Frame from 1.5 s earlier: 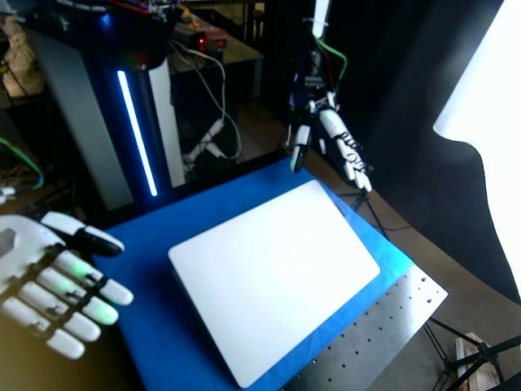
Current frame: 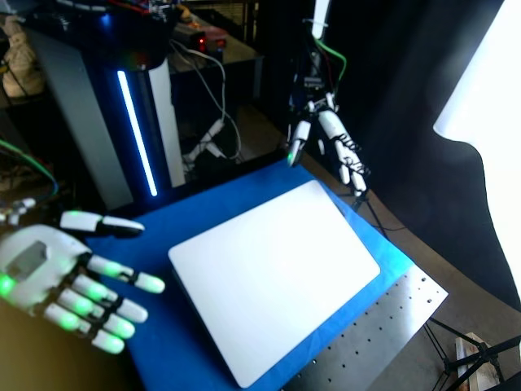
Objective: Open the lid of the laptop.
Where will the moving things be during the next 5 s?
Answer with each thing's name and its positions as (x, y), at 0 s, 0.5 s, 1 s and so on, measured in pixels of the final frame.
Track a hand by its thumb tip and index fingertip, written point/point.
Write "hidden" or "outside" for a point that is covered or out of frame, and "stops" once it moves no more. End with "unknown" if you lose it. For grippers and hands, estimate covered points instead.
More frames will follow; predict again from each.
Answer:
silver laptop: (274, 278) (274, 278) (274, 278) (274, 278) (274, 278) (274, 278) (274, 278) (275, 277) (276, 276) (284, 278) (291, 281)
left robot hand: (143, 229)/(163, 288) (148, 230)/(171, 286) (156, 229)/(181, 280) (172, 219)/(195, 252) (179, 218)/(201, 248) (181, 220)/(204, 250) (181, 221)/(204, 252) (181, 221)/(204, 252) (181, 221)/(206, 252) (183, 220)/(212, 250) (183, 220)/(217, 253)
right robot hand: (290, 165)/(346, 182) (288, 165)/(344, 187) (287, 166)/(342, 190) (287, 167)/(340, 190) (287, 171)/(339, 194) (287, 179)/(334, 203) (284, 194)/(324, 222) (287, 195)/(331, 226) (295, 190)/(343, 227) (319, 193)/(379, 235) (336, 199)/(413, 244)

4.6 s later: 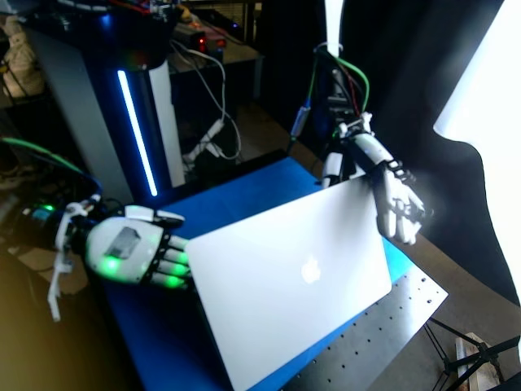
silver laptop: (286, 279) (292, 282) (299, 288) (306, 299) (310, 302) (306, 293) stops
left robot hand: (184, 220)/(213, 250) (183, 219)/(218, 253) (182, 220)/(222, 255) (180, 221)/(223, 254) (184, 219)/(227, 253) (185, 210)/(229, 249) (180, 200)/(224, 241) (178, 194)/(221, 236) (163, 190)/(195, 230) (136, 187)/(143, 218) (109, 183)/(90, 205)
right robot hand: (325, 194)/(388, 237) (339, 200)/(419, 246) (366, 223)/(458, 256) (410, 269)/(508, 270) (418, 272)/(512, 270) (361, 212)/(473, 215) (335, 175)/(438, 169) (322, 160)/(416, 150) (309, 152)/(391, 157) (310, 132)/(395, 154) (312, 111)/(398, 151)

